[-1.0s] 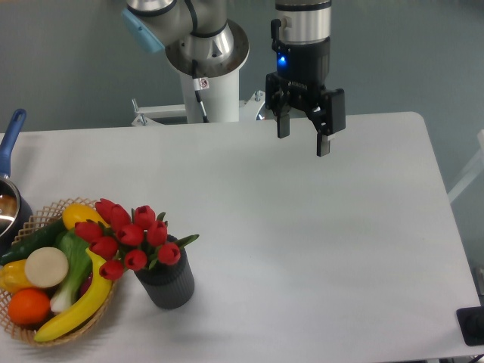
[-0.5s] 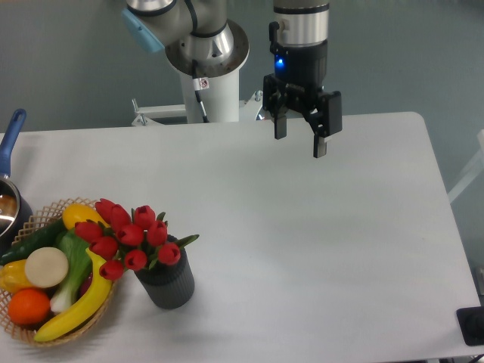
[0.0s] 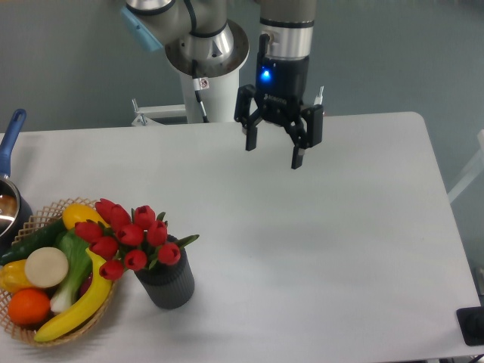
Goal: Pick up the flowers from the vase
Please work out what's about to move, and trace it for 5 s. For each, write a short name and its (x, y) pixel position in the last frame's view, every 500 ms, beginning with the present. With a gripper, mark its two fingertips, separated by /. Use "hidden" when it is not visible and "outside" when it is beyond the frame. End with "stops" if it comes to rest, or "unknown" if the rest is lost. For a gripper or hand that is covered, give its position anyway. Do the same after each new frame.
gripper: (295, 166)/(252, 149) (268, 180)/(226, 162) (243, 186)/(203, 165) (215, 204)/(177, 177) (195, 226)/(161, 196) (181, 238)/(150, 206) (170, 251)/(140, 217) (165, 255)/(135, 220) (161, 264)/(130, 228) (158, 266)/(132, 237) (153, 264)/(134, 243)

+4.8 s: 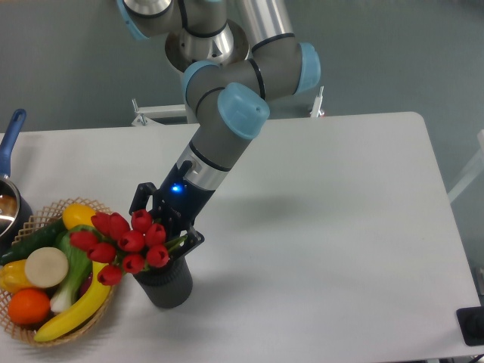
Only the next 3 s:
red tulip bouquet: (130, 246) (127, 246) (128, 232) (129, 218) (129, 207) (129, 197) (146, 181)
gripper: (153, 264)/(133, 242) (149, 263)/(131, 242) (146, 257)/(127, 236) (152, 243)/(130, 220) (148, 236)/(122, 212) (144, 230)/(116, 204) (162, 213)/(131, 186)

